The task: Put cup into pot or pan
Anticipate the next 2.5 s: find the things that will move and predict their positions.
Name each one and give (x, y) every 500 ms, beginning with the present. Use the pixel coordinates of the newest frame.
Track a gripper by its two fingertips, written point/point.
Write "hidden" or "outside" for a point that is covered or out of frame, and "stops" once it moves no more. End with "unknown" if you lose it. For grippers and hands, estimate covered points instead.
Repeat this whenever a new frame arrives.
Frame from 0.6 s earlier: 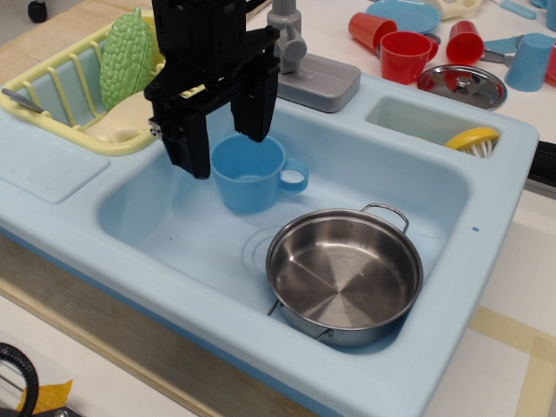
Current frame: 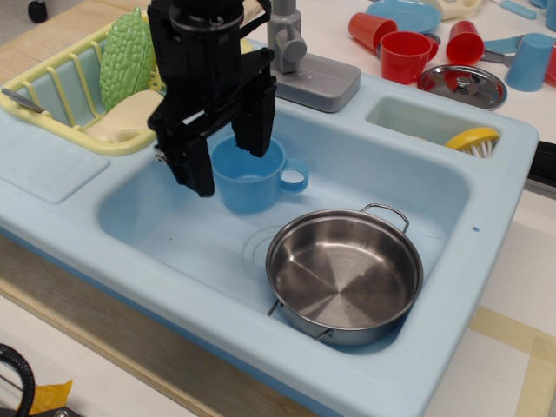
blue plastic cup: (254, 173) (254, 173) (258, 176) (275, 176) (317, 198) (350, 246)
black robot gripper: (206, 194)/(259, 155) (220, 208)/(265, 169) (239, 222)/(254, 207) (250, 222)/(263, 207) (289, 248)/(302, 233) (321, 289)/(340, 270)

